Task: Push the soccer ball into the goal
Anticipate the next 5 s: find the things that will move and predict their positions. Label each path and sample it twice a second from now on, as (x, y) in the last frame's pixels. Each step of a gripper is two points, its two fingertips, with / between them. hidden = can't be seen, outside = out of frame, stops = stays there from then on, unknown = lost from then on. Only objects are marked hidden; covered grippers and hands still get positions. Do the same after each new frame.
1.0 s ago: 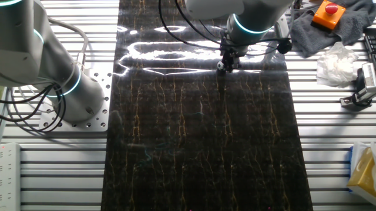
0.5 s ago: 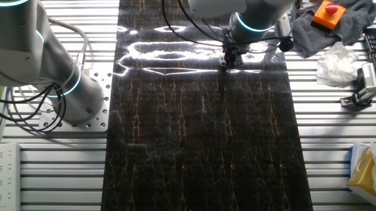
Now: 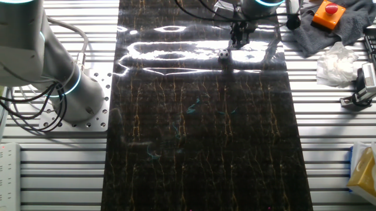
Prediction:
small black and white soccer ball: (224, 55) (223, 52) (222, 50) (221, 47) (218, 47) (218, 50) (219, 51) (219, 52) (219, 52) (219, 52) (220, 49)
gripper: (232, 37)/(233, 47) (230, 38)/(231, 49) (226, 40)/(227, 50) (226, 38)/(226, 48) (229, 34)/(228, 45) (226, 37)/(227, 47) (222, 41)/(224, 52) (220, 47)/(221, 55) (218, 48)/(219, 54) stops

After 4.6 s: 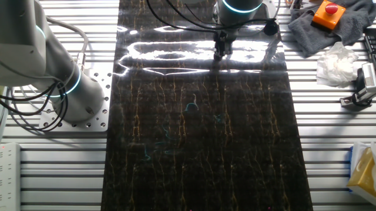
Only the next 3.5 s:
small black and white soccer ball: (219, 52) (220, 48) (222, 43) (224, 39) (229, 31) (231, 28) stops
gripper: (217, 49)/(218, 54) (217, 51)/(218, 56) (220, 48)/(221, 53) (228, 34)/(228, 39) stops

